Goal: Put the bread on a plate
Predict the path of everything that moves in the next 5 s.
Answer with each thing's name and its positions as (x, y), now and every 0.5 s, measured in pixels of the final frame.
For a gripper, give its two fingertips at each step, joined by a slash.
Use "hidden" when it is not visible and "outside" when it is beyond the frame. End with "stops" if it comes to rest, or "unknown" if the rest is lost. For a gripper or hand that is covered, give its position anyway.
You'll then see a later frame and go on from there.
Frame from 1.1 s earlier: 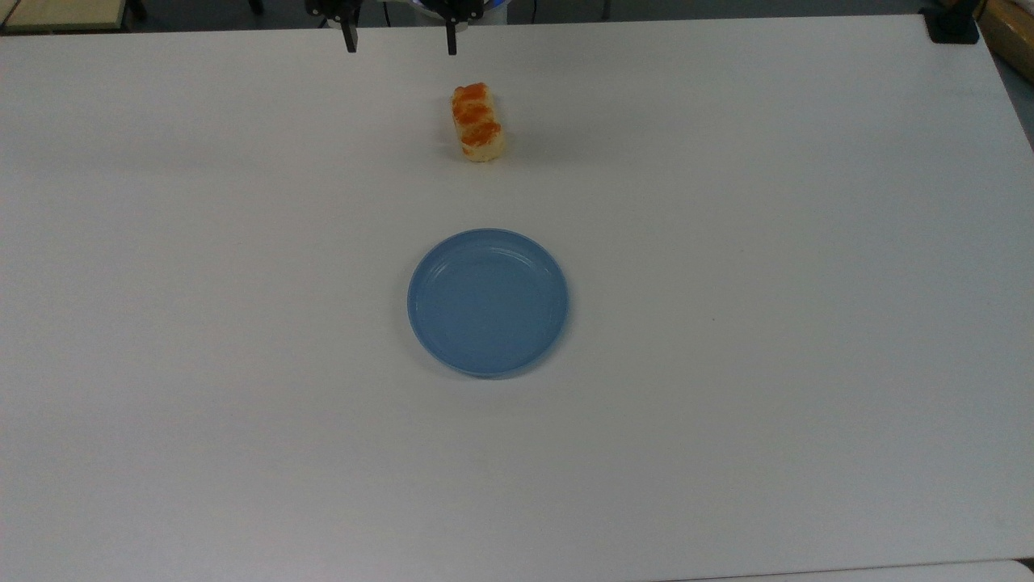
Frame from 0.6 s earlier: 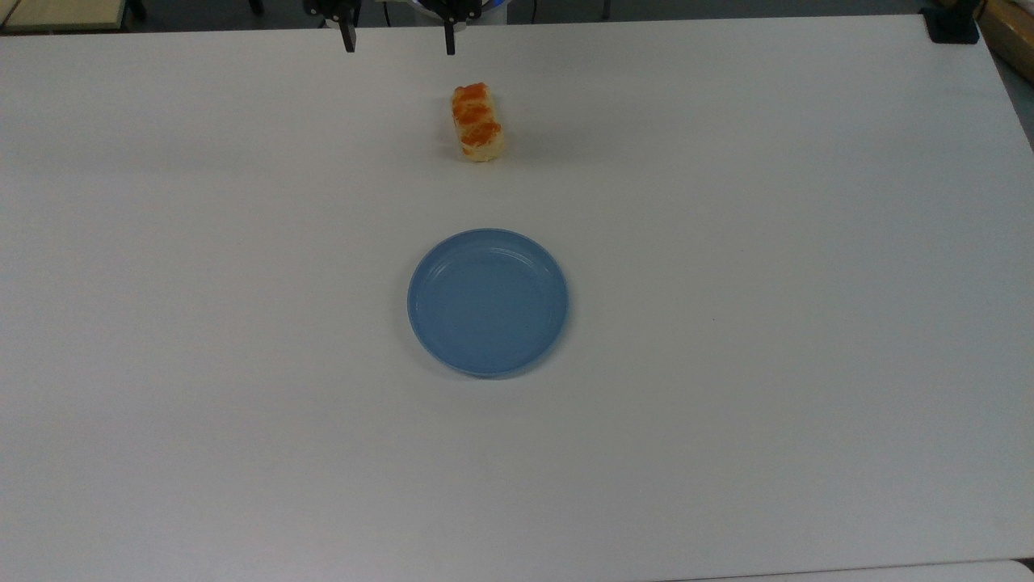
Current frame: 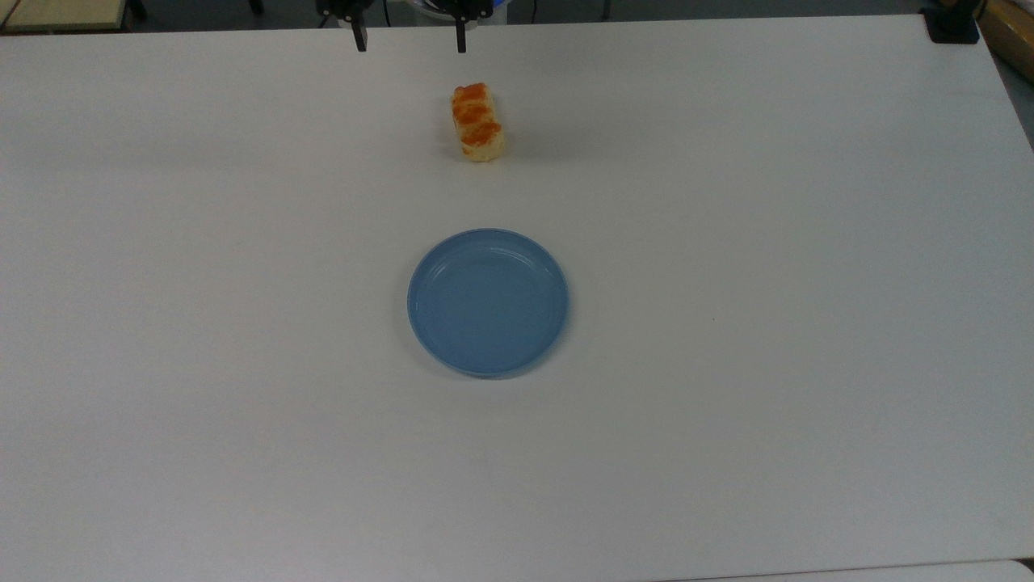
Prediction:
toasted bread roll: (477, 123) (477, 123) (477, 123) (477, 123) (480, 123) (488, 130) (480, 180) (458, 272) (471, 296) (480, 299) (480, 299)
gripper: (368, 47)/(457, 49) (387, 61)/(465, 62) (410, 101)/(478, 100) (449, 117)/(511, 109) (462, 117)/(520, 111) (476, 135)/(503, 133) (469, 185)/(496, 183) (439, 283)/(470, 285) (457, 293)/(500, 299) (447, 256)/(521, 267) (402, 96)/(483, 111)

